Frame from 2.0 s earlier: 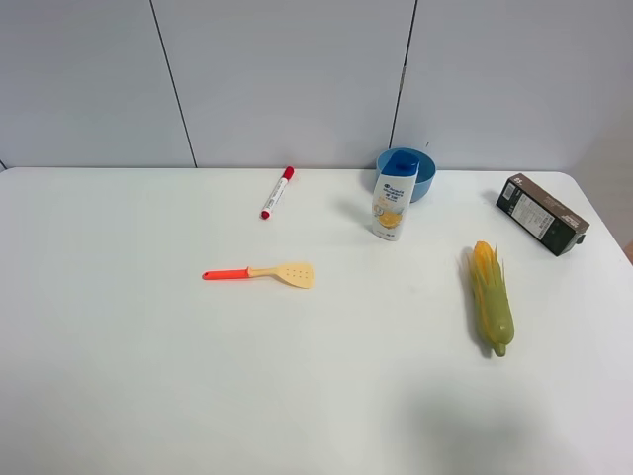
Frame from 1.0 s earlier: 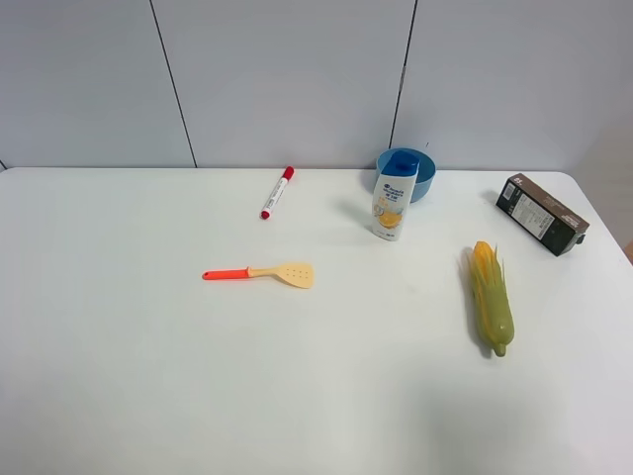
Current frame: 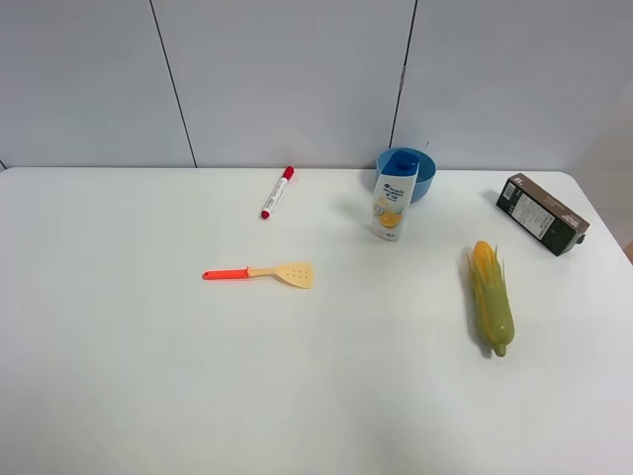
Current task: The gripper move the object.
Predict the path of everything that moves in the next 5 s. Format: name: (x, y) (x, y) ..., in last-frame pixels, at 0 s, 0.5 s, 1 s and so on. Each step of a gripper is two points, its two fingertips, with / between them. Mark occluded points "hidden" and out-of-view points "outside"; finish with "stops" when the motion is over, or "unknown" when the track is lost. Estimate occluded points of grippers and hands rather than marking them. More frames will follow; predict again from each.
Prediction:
dark brown espresso capsule box: (542, 214) (542, 214) (542, 214) (542, 214) (542, 214) (542, 214) (541, 215) (554, 196) (499, 180) (411, 198) (357, 237)
black robot gripper: outside (576, 171)/(631, 160) (563, 185)/(631, 171) (549, 193)/(614, 183) (535, 202)/(595, 195) (532, 210)/(578, 203) (532, 218)/(561, 210) (543, 200)/(569, 191) (489, 188)/(512, 178) (409, 210)/(425, 193) (368, 258)/(379, 237)

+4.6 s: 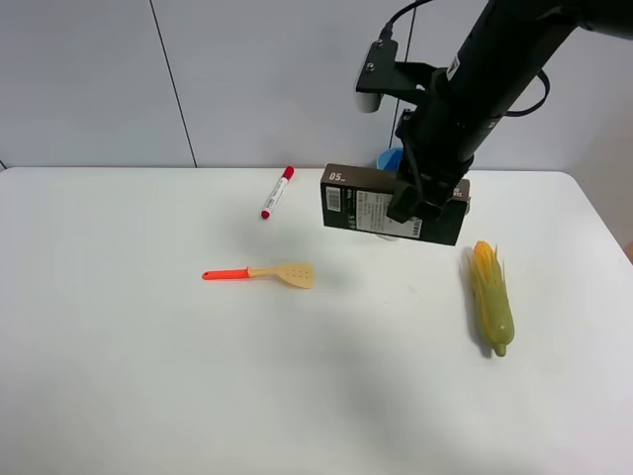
dark brown espresso capsule box: (395, 205) (342, 249) (290, 293) (269, 308) (261, 321) (263, 331) stops
black robot gripper: (398, 219)/(411, 199) (357, 274)/(366, 252) (316, 329)/(321, 306) (288, 342)/(293, 319) (274, 353)/(281, 327) (272, 363)/(280, 330) (253, 333)/(260, 312) (233, 302)/(240, 292) (271, 250)/(276, 248) (394, 169)/(399, 167) outside

